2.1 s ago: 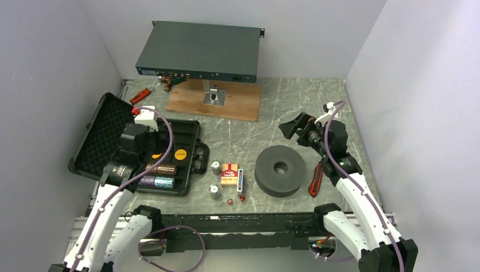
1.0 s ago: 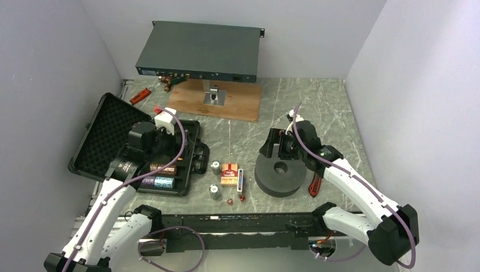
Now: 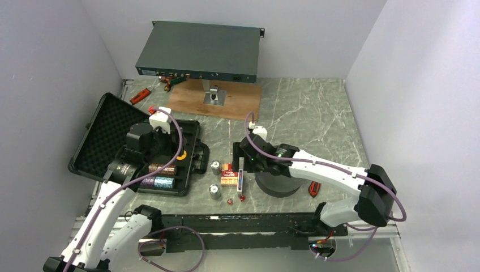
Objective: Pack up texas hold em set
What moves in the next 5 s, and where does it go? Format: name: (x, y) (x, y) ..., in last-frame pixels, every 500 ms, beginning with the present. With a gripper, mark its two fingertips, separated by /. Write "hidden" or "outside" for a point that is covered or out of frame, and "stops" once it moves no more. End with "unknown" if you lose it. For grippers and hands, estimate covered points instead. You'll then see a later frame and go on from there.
blue playing card deck: (240, 180) (240, 180) (240, 180) (240, 180) (241, 172) (243, 161) (245, 150) (248, 142) (249, 138) stops
robot's left gripper: (167, 135)/(186, 140) (166, 136)/(185, 140) (166, 136)/(184, 140) (165, 137)/(184, 141) (164, 137)/(183, 141) (169, 136)/(189, 143) (184, 134)/(202, 145) (202, 134)/(213, 148) (221, 139)/(233, 152) (231, 136)/(245, 149) (239, 133)/(253, 146)
robot's right gripper: (233, 166)/(254, 166) (228, 172)/(250, 172) (229, 175)/(249, 174) (232, 176)/(244, 175) (238, 175)/(241, 174) (243, 156)/(247, 156) (246, 139)/(250, 140) (250, 135)/(253, 135) (252, 133)/(255, 133) stops

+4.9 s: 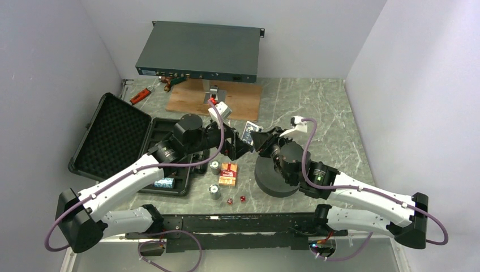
blue playing card deck: (251, 135) (251, 135) (251, 135) (245, 135) hidden hidden hidden hidden hidden (152, 153) (151, 154)
robot's left gripper: (238, 133)/(252, 147) (243, 135)/(256, 147) (246, 137)/(255, 145) (242, 138)/(252, 146) (219, 138)/(232, 145) (174, 133)/(190, 136) (146, 135)/(164, 135) (144, 140)/(161, 141) (144, 145)/(160, 146) (146, 150)/(161, 153) (145, 153)/(160, 155)
robot's right gripper: (253, 132)/(256, 132) (252, 133)/(255, 133) (249, 131)/(258, 133) (249, 126)/(269, 132) (269, 126)/(289, 134) (264, 135)/(286, 140) (262, 138)/(284, 141) (261, 140)/(284, 142) (256, 143)/(280, 141) (256, 144)/(280, 142) (260, 145)/(284, 142)

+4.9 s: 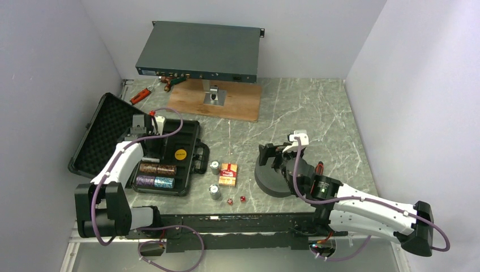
robot's left gripper: (145, 153)/(160, 155) (145, 153)/(160, 156) (141, 147)/(162, 152) (128, 143)/(151, 145) (136, 151)/(147, 151) (143, 151)/(153, 151) (146, 149)/(156, 149) (147, 149)/(161, 149) (137, 144)/(160, 142) (147, 149)/(155, 148) (147, 147)/(153, 146)
robot's right gripper: (260, 145)/(284, 142) (261, 146)/(285, 143) (257, 150)/(280, 145) (254, 149)/(278, 144) (256, 149)/(280, 144) (257, 150)/(281, 145) (257, 150)/(280, 145) (255, 151)/(279, 146) (248, 152)/(271, 146) (244, 151)/(266, 145) (242, 152)/(265, 147)

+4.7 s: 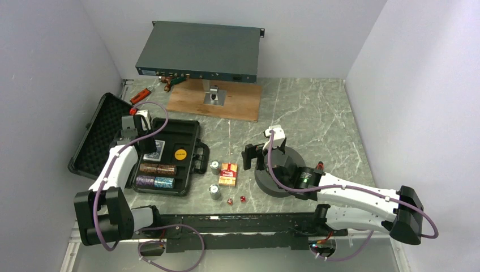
robot's left gripper: (147, 149)/(154, 148) (147, 148)/(153, 147) (142, 146)/(154, 144) (141, 132)/(163, 128) (137, 131)/(160, 128) (136, 132)/(159, 128) (136, 132)/(159, 129) stops
robot's right gripper: (243, 152)/(265, 146) (244, 153)/(266, 147) (246, 153)/(269, 148) (237, 159)/(259, 151) (214, 170)/(234, 158) (206, 175)/(221, 160) (207, 173)/(220, 160) (211, 169)/(217, 163) (213, 166)/(219, 160) (213, 157)/(220, 151) (208, 157)/(222, 147)

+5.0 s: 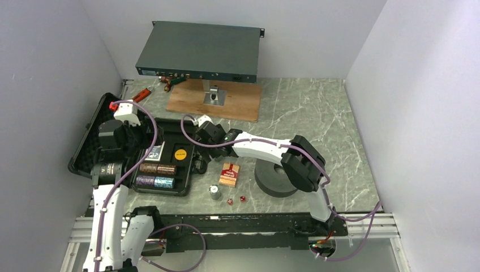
grey-green poker chip stack: hidden hidden hidden hidden hidden (229, 155) (227, 157) (222, 158) (217, 159) (216, 157) (216, 155)
robot's left gripper: (140, 132)/(162, 129) (140, 132)/(162, 129) (140, 132)/(162, 129) (140, 131)/(163, 129) (146, 130)/(169, 130) (149, 127)/(172, 129) (172, 122)/(189, 138) (193, 135)/(203, 158) (210, 140)/(216, 164) (213, 141)/(218, 162) (214, 144)/(219, 161)
robot's right gripper: (207, 156)/(222, 146) (211, 155)/(221, 148) (213, 154)/(221, 149) (216, 153)/(223, 148) (222, 152)/(230, 148) (229, 153)/(237, 148) (226, 155)/(234, 149) (222, 158)/(228, 151) (219, 156)/(224, 150) stops

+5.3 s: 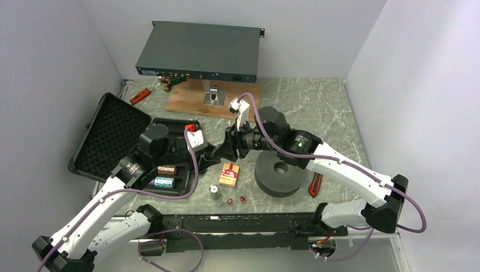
grey-green poker chip stack: (216, 153) (214, 150) (206, 143) hidden (170, 137) (170, 136) (169, 135) (165, 133) (158, 133) stops
robot's left gripper: (218, 150)/(220, 160) (217, 150)/(220, 158) (202, 145)/(208, 151) (189, 138)/(198, 138) (175, 134)/(181, 128) (165, 132)/(168, 125) (169, 139)/(171, 132) (166, 137)/(167, 130) (159, 137)/(159, 129) (152, 139)/(156, 122) (142, 133)/(149, 113)
robot's right gripper: (215, 153)/(221, 147) (213, 153)/(226, 141) (229, 139)/(248, 127) (233, 137)/(255, 130) (232, 139)/(254, 135) (229, 143)/(251, 138) (228, 145)/(250, 140) (227, 147)/(248, 141) (225, 149)/(246, 142) stops

